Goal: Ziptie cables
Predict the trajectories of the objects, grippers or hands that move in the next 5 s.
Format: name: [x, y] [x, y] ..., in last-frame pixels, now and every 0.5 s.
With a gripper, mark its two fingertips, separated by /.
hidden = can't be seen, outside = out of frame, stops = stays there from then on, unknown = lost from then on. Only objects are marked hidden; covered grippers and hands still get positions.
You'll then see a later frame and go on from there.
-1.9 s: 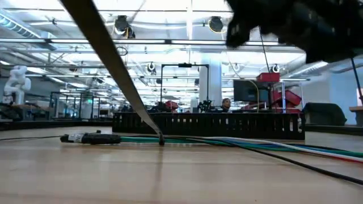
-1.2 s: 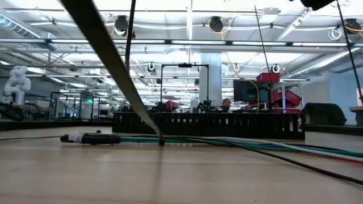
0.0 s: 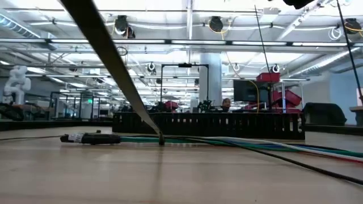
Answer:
black zip tie: hidden hidden [65, 37] [179, 58] [186, 70] [193, 81] [199, 95] [200, 120] [200, 139] stops
black zip tie: [124, 82] [120, 82] [118, 82] [118, 82] [118, 82] [119, 82] [115, 89] [94, 124] [76, 152] [75, 151] [74, 151]
left gripper: outside outside outside [124, 19]/[116, 14] [122, 63]/[113, 60] [120, 106]/[110, 106] [116, 139]/[107, 141] [109, 130]/[102, 131] [110, 113]/[106, 116] [146, 68]/[145, 76] [179, 37]/[179, 49]
right gripper: outside outside outside [191, 3]/[193, 6] [194, 15]/[197, 18] [198, 26]/[201, 29] [199, 41]/[202, 44] [193, 73]/[196, 76] [187, 97]/[191, 101] [185, 97]/[189, 102] [182, 96]/[186, 100]

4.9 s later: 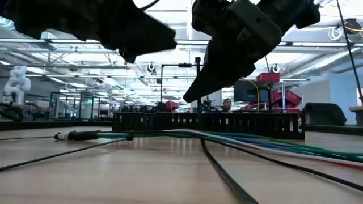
multicolored cable bundle: [210, 137] [208, 137] [208, 138] [208, 141] [207, 142] [207, 142] [207, 142] [207, 141] [207, 143] stops
black zip tie: [202, 139] [197, 139] [196, 140] [192, 141] [186, 143] [191, 146] [203, 146] [216, 147] [219, 149] [219, 149] [225, 142]
black zip tie: [74, 151] [73, 150] [73, 150] [73, 151] [73, 151] [73, 151] [73, 152] [73, 152] [66, 151] stops
left gripper: [175, 33]/[176, 45] [193, 53]/[191, 65] [195, 56]/[193, 62] [194, 58]/[193, 63] [192, 67]/[191, 72] [200, 88]/[199, 93] [208, 83]/[207, 88] [214, 71]/[213, 77] [216, 70]/[215, 76] [220, 77]/[218, 83] [230, 69]/[229, 74]
right gripper: [184, 97]/[188, 102] [176, 90]/[180, 94] [176, 88]/[180, 93] [177, 90]/[181, 94] [214, 78]/[219, 84] [286, 79]/[295, 90] [302, 122]/[313, 135] [302, 174]/[315, 188] outside outside outside

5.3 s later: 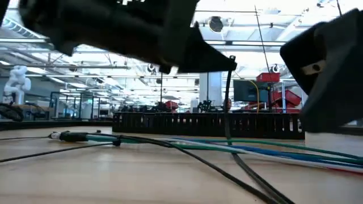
multicolored cable bundle: [207, 146] [207, 146] [207, 147] [207, 147] [207, 147] [207, 147] [207, 147] [196, 148] [195, 147] [194, 147] [191, 148]
black zip tie: [229, 138] [215, 114] [194, 108] [170, 102] [162, 94] [162, 99] [130, 121] [147, 140] [168, 140] [181, 143] [184, 145]
black zip tie: [67, 150] [67, 150] [67, 150] [67, 150] [67, 150] [67, 150] [67, 150] [61, 152] [61, 152] [61, 152] [61, 155]
left gripper: [237, 63]/[235, 68] [229, 46]/[228, 50] [215, 46]/[213, 51] [194, 45]/[193, 49] [189, 35]/[188, 40] [191, 43]/[189, 47] [157, 76]/[154, 81] [177, 74]/[175, 80] [183, 67]/[182, 73] [183, 73]/[181, 78] [185, 77]/[184, 82]
right gripper: [301, 118]/[312, 130] [310, 120]/[322, 132] [307, 116]/[320, 128] [307, 113]/[319, 125] [301, 112]/[313, 125] [303, 112]/[315, 124] [301, 112]/[313, 125] outside [204, 110]/[213, 118] [209, 164]/[222, 174] [247, 162]/[261, 173]

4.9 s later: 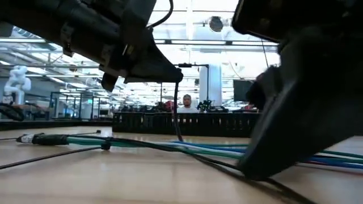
black zip tie: [182, 143] [191, 149] [198, 150] [200, 151] [199, 152] [201, 151] [206, 147] [207, 141] [209, 141] stops
black zip tie: [60, 154] [63, 159] [64, 161] [64, 161] [64, 162] [64, 162] [63, 162] [60, 161] stops
left gripper: [183, 75]/[181, 80] [196, 85]/[194, 90] [204, 83]/[202, 89] [207, 82]/[205, 88] [206, 90]/[204, 97] [209, 89]/[207, 95] [218, 74]/[216, 81] [224, 68]/[222, 76] stops
right gripper: [239, 167]/[254, 178] [279, 146]/[292, 156] [313, 114]/[326, 124] outside [332, 133]/[352, 151] outside outside outside outside outside outside

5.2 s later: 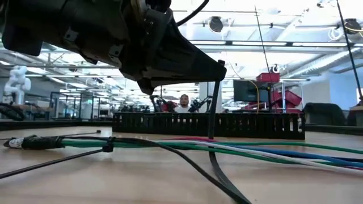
multicolored cable bundle: [185, 145] [185, 148] [181, 152] [179, 152] [180, 151] [181, 149] [180, 149] stops
black zip tie: [211, 141] [211, 141] [212, 141] [215, 143] [219, 145] [223, 147] [221, 148] [218, 147] [218, 152] [237, 160] [261, 162]
black zip tie: [60, 160] [58, 163] [54, 165] [56, 166] [60, 166] [65, 167] [63, 167] [62, 167] [61, 167] stops
left gripper: [226, 69]/[224, 78] [226, 69]/[224, 78] [226, 69]/[224, 78] [226, 71]/[224, 79] [227, 74]/[225, 82] [227, 78]/[226, 84] [225, 77]/[223, 84] [221, 77]/[219, 84] [219, 92]/[217, 100] [236, 115]/[235, 124] [259, 121]/[258, 130]

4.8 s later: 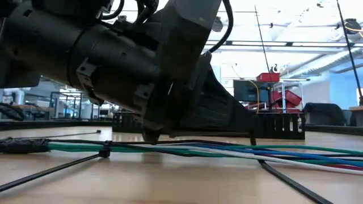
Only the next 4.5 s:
multicolored cable bundle: [177, 149] [177, 149] [176, 149] [176, 149] [175, 149] [175, 148] [175, 150] [175, 145] [172, 143] [174, 146]
black zip tie: [261, 162] [261, 162] [260, 162] [260, 162] [263, 161] [265, 161] [265, 162] [272, 151] [264, 144] [269, 143]
black zip tie: [59, 167] [59, 167] [58, 167] [58, 167] [57, 166] [56, 165] [57, 165] [56, 164] [53, 163] [56, 167]
left gripper: [260, 121]/[258, 130] [259, 121]/[257, 130] [258, 121]/[257, 130] [258, 121]/[256, 130] [258, 123]/[256, 132] [258, 125]/[257, 134] [261, 128]/[259, 137] [269, 89]/[267, 98] [249, 62]/[246, 70] [239, 44]/[237, 52]

